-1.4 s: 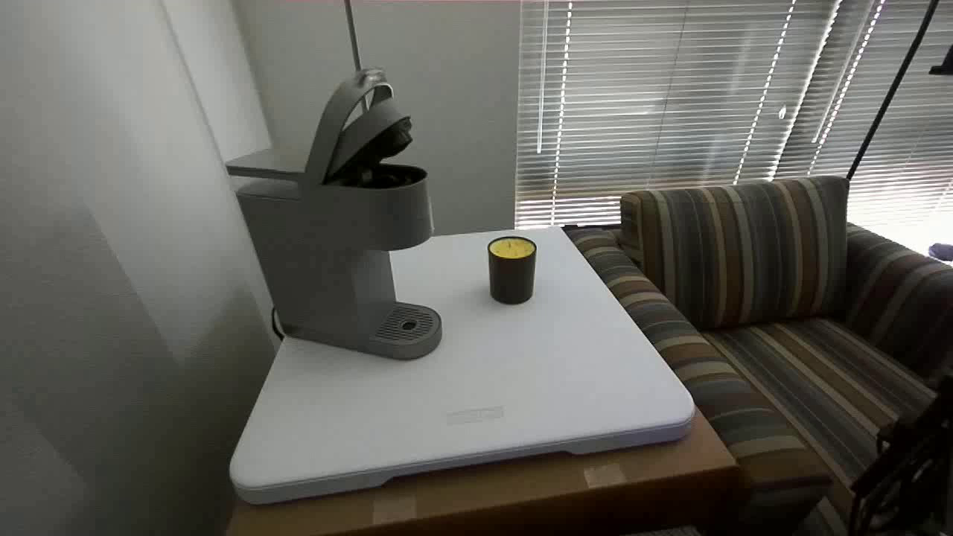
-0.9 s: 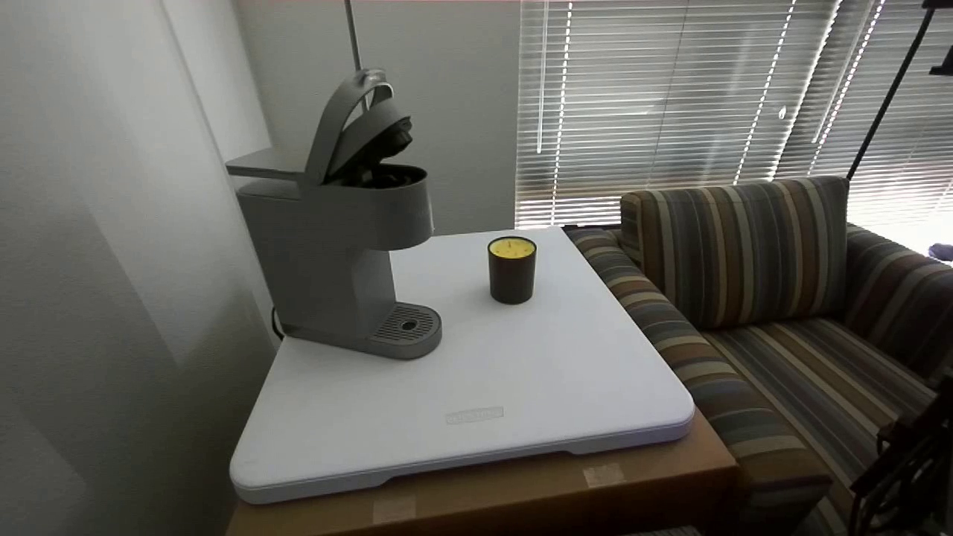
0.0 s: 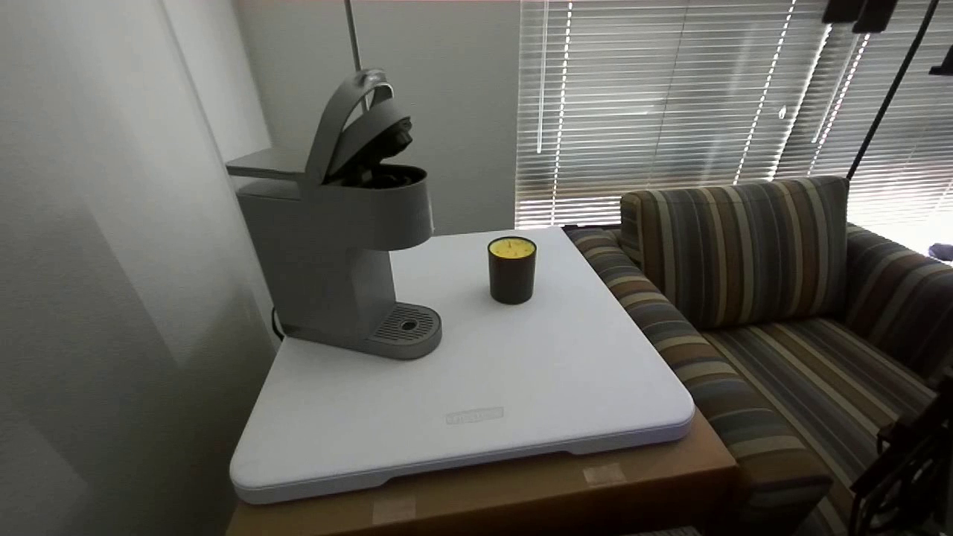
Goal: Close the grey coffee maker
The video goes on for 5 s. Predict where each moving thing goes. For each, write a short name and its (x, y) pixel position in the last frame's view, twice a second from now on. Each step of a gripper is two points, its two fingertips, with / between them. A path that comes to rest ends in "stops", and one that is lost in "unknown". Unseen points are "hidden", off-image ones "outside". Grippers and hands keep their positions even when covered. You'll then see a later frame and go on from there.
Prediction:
gripper: (861, 29)/(839, 22) (737, 46)/(683, 19) (671, 54)/(612, 18) (651, 43)/(587, 3) (554, 2)/outside (452, 10)/outside (448, 13)/outside (433, 32)/outside (374, 50)/(323, 32) (337, 53)/(331, 51) (347, 37)/(347, 36)

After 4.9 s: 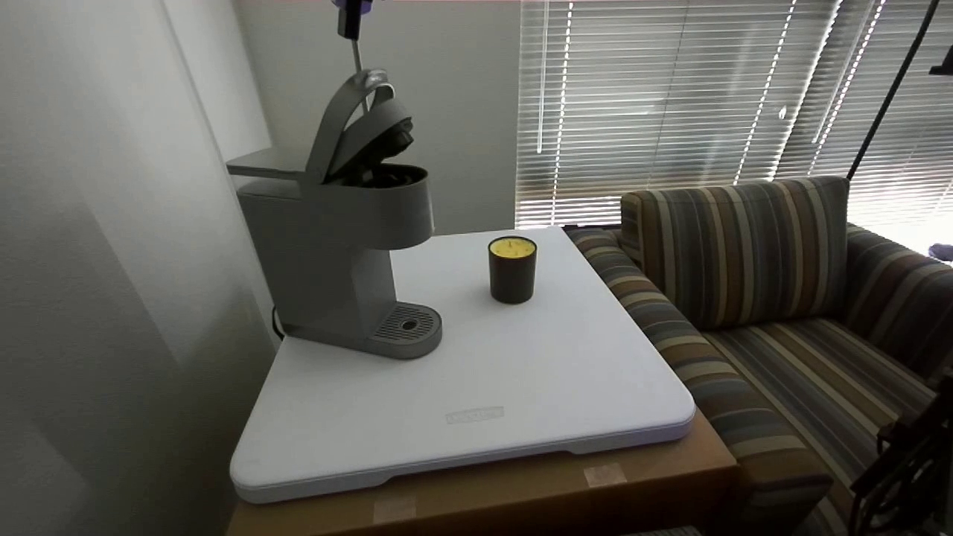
grey coffee maker lid: (362, 131) (363, 133) (364, 134) (365, 136) (365, 136) (365, 136) (363, 136) (363, 139) (367, 148) (368, 155) (369, 160)
gripper: (348, 39)/(347, 39) (351, 57)/(350, 57) (353, 70)/(353, 70) (393, 77)/(393, 77) (416, 82)/(415, 82) (392, 46)/(392, 46) (376, 68)/(375, 68) (372, 78)/(372, 79) (393, 101)/(393, 101) (406, 128)/(405, 128) (407, 129)/(406, 130)

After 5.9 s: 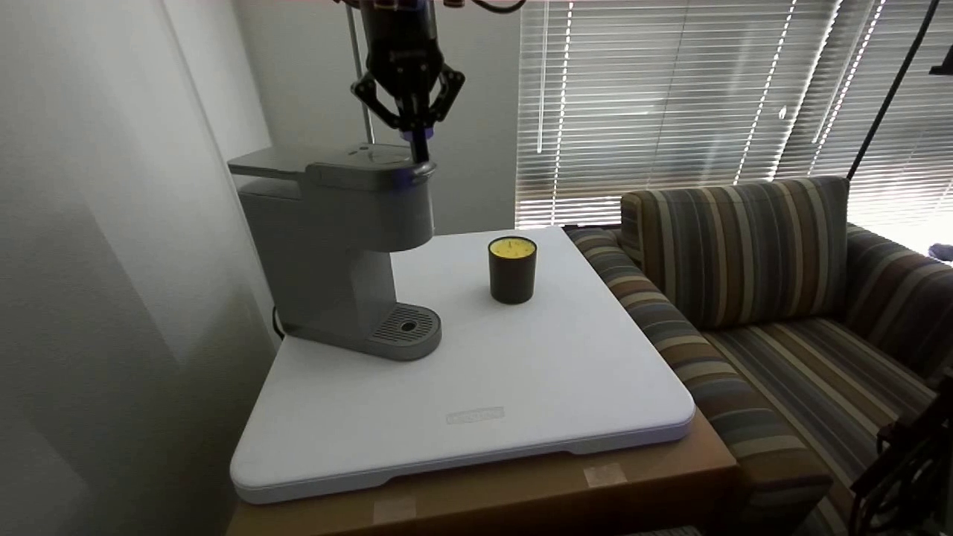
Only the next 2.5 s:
gripper: (421, 161)/(421, 161) (419, 159)/(419, 159) (413, 130)/(412, 130) (404, 86)/(403, 86) (416, 79)/(389, 81) (433, 69)/(368, 74)

